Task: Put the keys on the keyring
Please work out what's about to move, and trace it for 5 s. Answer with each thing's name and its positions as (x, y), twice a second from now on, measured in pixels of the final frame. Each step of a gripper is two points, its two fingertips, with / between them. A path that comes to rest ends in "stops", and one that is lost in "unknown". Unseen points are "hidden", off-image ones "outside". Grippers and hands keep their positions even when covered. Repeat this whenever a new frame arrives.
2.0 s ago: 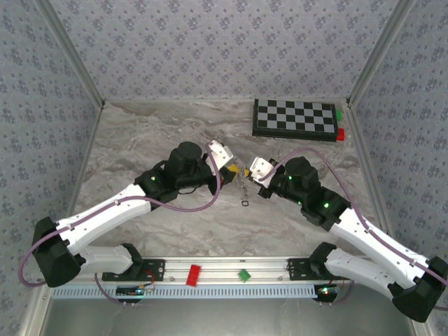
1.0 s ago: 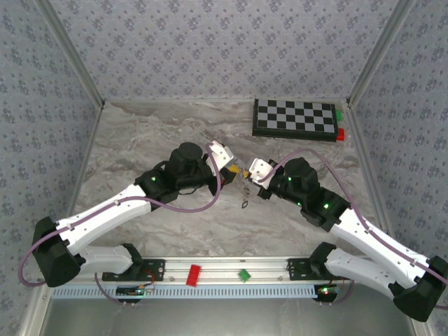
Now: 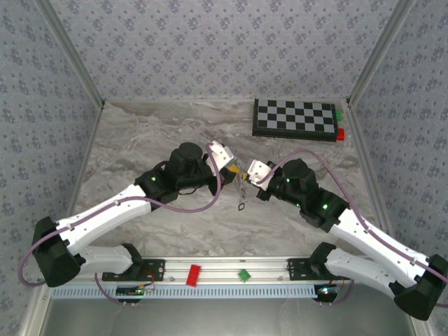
key with black-framed tag: (242, 203) (243, 203) (241, 204) (239, 204) (242, 204) (243, 202) (244, 200) (240, 198) (236, 196) (236, 196) (227, 197)
black-headed key: (243, 192) (244, 193) (242, 194) (242, 195) (244, 194) (245, 191) (245, 187) (242, 177) (238, 168) (239, 173) (236, 182)
robot's left gripper: (237, 170)/(237, 170) (237, 170)/(237, 170) (237, 170)/(237, 170) (237, 169)/(237, 169) (237, 169)/(237, 169) (236, 170)/(236, 170) (237, 167)/(237, 167) (235, 162)/(235, 162) (235, 157)/(235, 157) stops
robot's right gripper: (245, 172)/(245, 172) (245, 172)/(245, 172) (242, 176)/(242, 176) (245, 176)/(245, 176) (245, 177)/(245, 177) (242, 183)/(245, 176) (250, 183)/(257, 174) (258, 166)/(266, 160) (247, 159)/(251, 154) (239, 163)/(242, 158) (237, 163)/(239, 160)

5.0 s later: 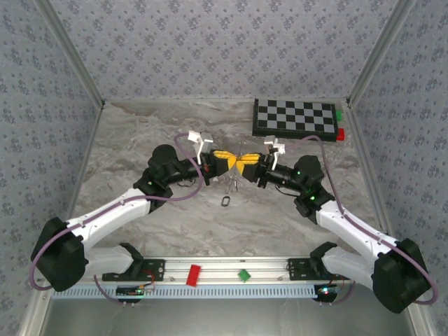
metal keyring plate: (235, 162) (234, 162) (237, 164) (239, 165) (239, 167) (238, 170) (238, 171) (239, 172) (239, 168) (238, 163) (236, 162)
key with black-framed tag: (227, 197) (219, 198) (222, 200) (230, 195) (231, 198) (229, 204) (231, 205) (233, 203) (235, 200) (236, 195) (227, 195)
black-headed key: (236, 182) (230, 183) (230, 188) (237, 187) (237, 190) (235, 194) (237, 195) (241, 194) (242, 183) (242, 170) (237, 179)
robot's left gripper: (235, 157)/(235, 157) (235, 156)/(235, 156) (235, 158)/(235, 159) (231, 158)/(233, 163) (231, 161)/(234, 167) (233, 163)/(236, 169) (235, 167)/(237, 172) (237, 169)/(237, 169) (235, 161)/(235, 161) (235, 157)/(235, 157) (235, 157)/(235, 157)
robot's right gripper: (237, 163)/(239, 160) (238, 161)/(238, 161) (239, 164)/(239, 164) (241, 165)/(241, 165) (242, 170)/(242, 170) (240, 174)/(240, 174) (240, 175)/(240, 175) (240, 175)/(242, 171) (250, 169)/(252, 166) (246, 156)/(247, 155) (238, 163)/(239, 162)

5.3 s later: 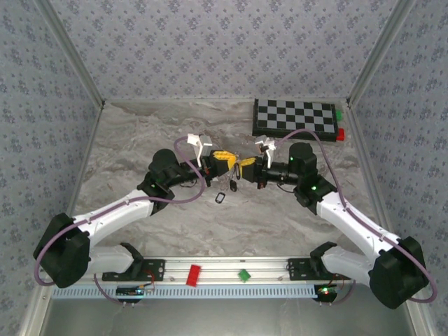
metal keyring plate: (234, 162) (235, 161) (236, 160) (236, 160) (236, 160) (239, 160) (242, 161) (240, 169) stops
key with black-framed tag: (221, 195) (225, 193) (229, 191) (226, 191) (221, 191) (224, 194) (232, 199) (237, 206) (244, 198) (246, 200) (236, 201)
black-headed key: (233, 184) (235, 177) (237, 170) (234, 174) (231, 181) (235, 183) (240, 185) (243, 191) (244, 192) (245, 194) (240, 191)
robot's left gripper: (235, 156)/(235, 157) (234, 156)/(234, 156) (234, 155)/(234, 155) (234, 155)/(234, 155) (233, 154)/(233, 154) (230, 152)/(234, 158) (228, 152)/(231, 158) (232, 160)/(234, 166) (236, 164)/(237, 169) (238, 168)/(239, 172) (236, 164)/(237, 166)
robot's right gripper: (236, 167)/(236, 166) (248, 163)/(250, 160) (244, 157)/(246, 153) (237, 160)/(238, 157) (237, 158)/(237, 158) (242, 158)/(242, 158) (243, 158)/(243, 158) (241, 169)/(241, 169) stops

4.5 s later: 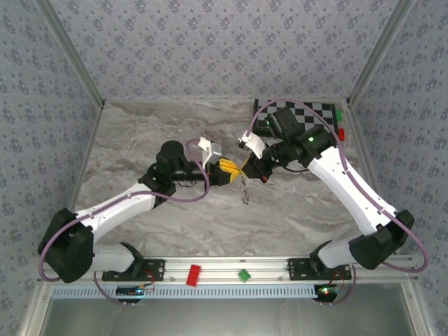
key with black-framed tag: (246, 200) (236, 201) (233, 203) (233, 202) (237, 200) (241, 199) (239, 198) (236, 198) (235, 197) (239, 197) (235, 197)
black-headed key: (245, 194) (240, 191) (238, 191) (239, 193) (241, 191) (243, 181) (243, 176) (241, 182) (241, 186) (242, 186) (238, 186)
robot's left gripper: (238, 168)/(239, 172) (236, 164)/(237, 166) (236, 163)/(237, 169) (238, 168)/(238, 168) (238, 165)/(238, 165) (238, 161)/(238, 161) stops
robot's right gripper: (242, 172)/(242, 172) (241, 169)/(241, 169) (241, 169)/(241, 169) (242, 170)/(242, 170) (246, 170)/(248, 166) (248, 163)/(251, 160) (244, 161)/(245, 160) (240, 169)/(242, 167) (246, 170)/(249, 166) (243, 162)/(245, 160) (239, 166)/(240, 164)

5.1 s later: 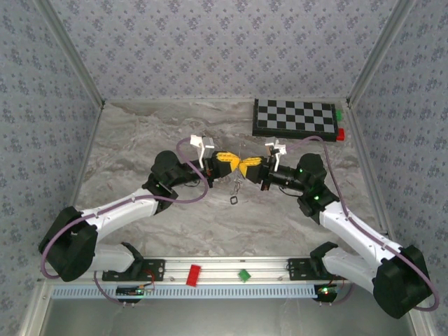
key with black-framed tag: (234, 197) (234, 196) (232, 196) (234, 197) (237, 198) (240, 199) (241, 199) (243, 199) (246, 199) (241, 200) (240, 202)
robot's left gripper: (239, 158)/(239, 158) (239, 158)/(239, 158) (239, 159)/(239, 159) (239, 159)/(239, 159) (228, 148)/(231, 155) (228, 156)/(230, 162) (235, 163)/(236, 168) (238, 166)/(239, 172) (238, 166)/(239, 173) (236, 164)/(237, 170) (239, 163)/(240, 169)
robot's right gripper: (240, 165)/(240, 164) (239, 165)/(240, 163) (239, 166)/(240, 163) (240, 165)/(240, 165) (244, 163)/(244, 163) (247, 165)/(247, 165) (245, 172)/(245, 172) stops

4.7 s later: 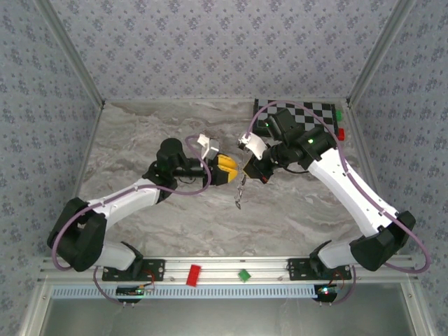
metal keyring plate: (243, 169) (242, 170) (242, 172) (242, 174) (244, 171) (245, 163) (245, 157) (246, 156) (246, 156) (246, 158) (246, 161)
key with black-framed tag: (238, 202) (242, 202) (246, 203) (238, 207) (237, 201) (229, 191) (228, 187) (238, 191) (228, 188) stops
black-headed key: (242, 186) (243, 188) (244, 191) (246, 195) (247, 187) (242, 176) (239, 178) (245, 180) stops
robot's left gripper: (237, 165)/(238, 171) (240, 164)/(240, 170) (242, 168)/(243, 172) (243, 171)/(243, 171) (243, 169)/(243, 169) (243, 156)/(243, 156) (244, 152)/(244, 152) stops
robot's right gripper: (245, 171)/(245, 171) (245, 172)/(245, 172) (245, 172)/(245, 172) (246, 174)/(246, 174) (250, 175)/(252, 172) (257, 170)/(261, 167) (252, 156)/(255, 152) (246, 159)/(248, 156) (245, 159)/(246, 158) (250, 156)/(253, 153) (248, 168)/(252, 162)

